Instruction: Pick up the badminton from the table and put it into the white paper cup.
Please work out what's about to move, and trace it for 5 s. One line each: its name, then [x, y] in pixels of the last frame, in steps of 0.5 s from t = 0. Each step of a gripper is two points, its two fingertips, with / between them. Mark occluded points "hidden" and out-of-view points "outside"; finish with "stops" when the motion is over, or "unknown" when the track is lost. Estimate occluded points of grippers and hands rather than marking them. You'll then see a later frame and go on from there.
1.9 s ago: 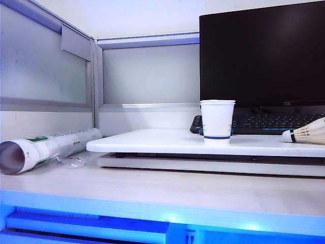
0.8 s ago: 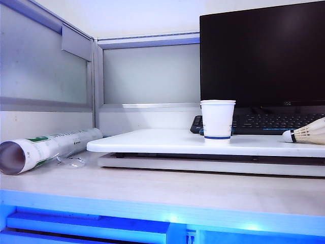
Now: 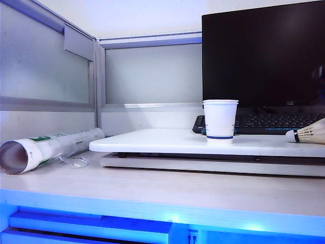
white badminton shuttlecock: [311, 133] [311, 133] [321, 132] [324, 133] stops
robot's right gripper: [316, 102]/outside [311, 123]/outside [319, 127]/outside [320, 126]/outside [324, 124]/[324, 124] [314, 110]/[315, 111] [306, 79]/[306, 79] [303, 59]/[303, 59] [301, 74]/[321, 86] outside outside

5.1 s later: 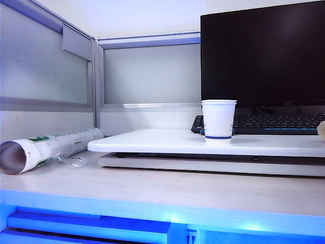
white badminton shuttlecock: [323, 131] [323, 131] [323, 131] [323, 129] [320, 122] [312, 93] [274, 63] [250, 58] [239, 65] [226, 75] [229, 76]
robot's right gripper: outside outside outside outside outside outside [286, 63]/[287, 63] [262, 60]/[263, 60] [254, 67]/[254, 67] [239, 80]/[240, 81] [242, 82]/[242, 83]

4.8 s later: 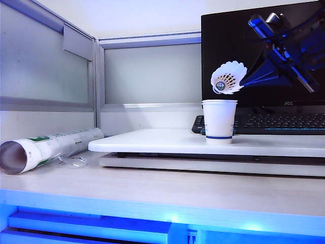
white badminton shuttlecock: [229, 78] [229, 71] [223, 99] [219, 114] stops
robot's right gripper: [241, 82]/[241, 82] [240, 74]/[241, 74] [238, 75]/[245, 81] [234, 66]/[246, 77] [262, 69]/[262, 70] [295, 53]/[295, 53] [321, 45]/[321, 45] outside outside outside outside

